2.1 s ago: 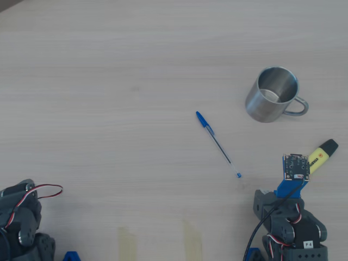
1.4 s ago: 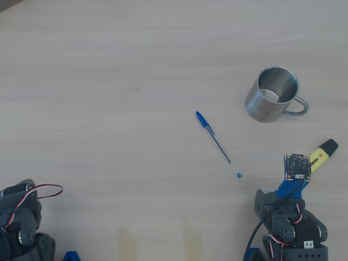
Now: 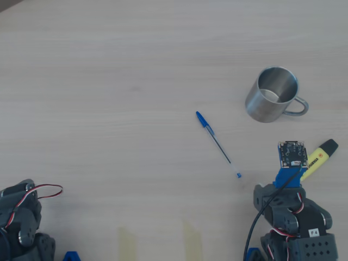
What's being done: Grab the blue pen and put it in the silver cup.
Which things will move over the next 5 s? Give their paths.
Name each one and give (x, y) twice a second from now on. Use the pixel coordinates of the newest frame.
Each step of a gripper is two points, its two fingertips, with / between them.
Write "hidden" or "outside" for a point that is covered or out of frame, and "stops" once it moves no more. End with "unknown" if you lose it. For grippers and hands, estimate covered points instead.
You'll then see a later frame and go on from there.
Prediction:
gripper: (259, 178)/(268, 185) (250, 166)/(259, 172) (236, 151)/(253, 160) (225, 136)/(244, 143) (219, 131)/(238, 136) (209, 129)/(228, 133) (203, 128)/(221, 131) (200, 134)/(218, 138) (198, 134)/(216, 138) (198, 134)/(215, 138) (199, 138)/(217, 142)

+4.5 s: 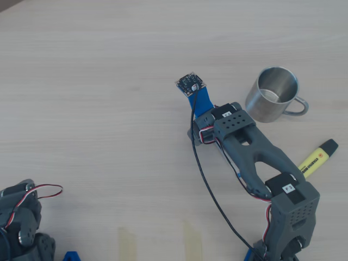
blue ballpoint pen: (218, 144) (217, 145) (217, 145) (216, 146) (214, 147) (212, 148) (210, 149) (210, 147) (209, 144) (208, 142) (205, 124)
gripper: (198, 134)/(215, 138) (199, 138)/(217, 142) (201, 140)/(218, 145) (201, 139)/(210, 142) (202, 139)/(206, 140) (202, 139)/(204, 140) (202, 139)/(203, 139) (204, 143)/(206, 143) (202, 132)/(204, 133) (198, 124)/(200, 125) (195, 108)/(197, 108)

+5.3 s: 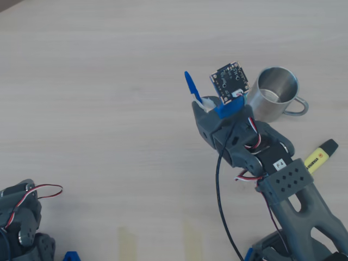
blue ballpoint pen: (203, 113) (209, 89) (215, 65) (247, 60) (273, 54) (293, 49) (304, 46) (303, 43) (293, 47) (287, 51) (289, 49)
gripper: (197, 93)/(198, 94) (202, 59)/(204, 60) (221, 49)/(222, 49) (257, 45)/(258, 45) (285, 40)/(286, 41) (306, 34)/(307, 34) (320, 33)/(321, 34) (315, 29)/(316, 30) (301, 34)/(301, 35) (297, 36)/(297, 38) (300, 35)/(301, 36)

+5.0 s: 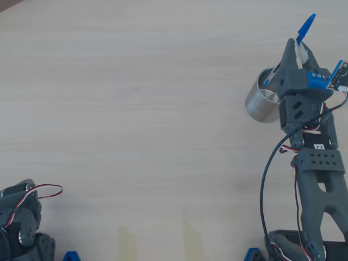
blue ballpoint pen: (289, 49) (293, 47) (294, 44) (291, 45) (287, 53) (283, 62) (280, 71) (278, 78) (277, 81) (278, 75) (278, 75)
gripper: (300, 35)/(301, 36) (307, 32)/(308, 33) (305, 25)/(306, 26) (300, 31)/(300, 32) (296, 36)/(297, 37) (290, 50)/(291, 52) (287, 54)/(288, 55) (282, 68)/(283, 69) (281, 71)/(282, 72) (281, 70)/(286, 74) (281, 59)/(295, 71)

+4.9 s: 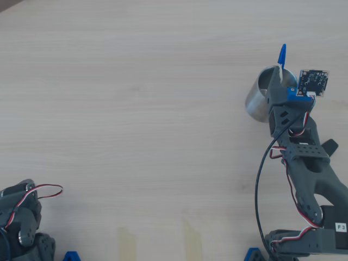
gripper: (285, 62)/(297, 73) (279, 55)/(294, 71) (276, 47)/(291, 62) (279, 43)/(294, 56) (288, 52)/(303, 62) (286, 77)/(301, 88) (287, 101)/(301, 115) (280, 116)/(294, 129) (276, 127)/(290, 142) (273, 139)/(288, 155) (270, 151)/(285, 169)

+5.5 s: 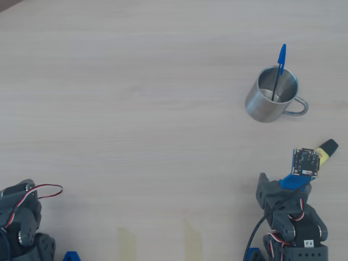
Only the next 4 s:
gripper: (266, 167)/(283, 186) (265, 183)/(282, 203) (264, 185)/(279, 203) (264, 186)/(270, 192) (264, 187)/(264, 187) stops

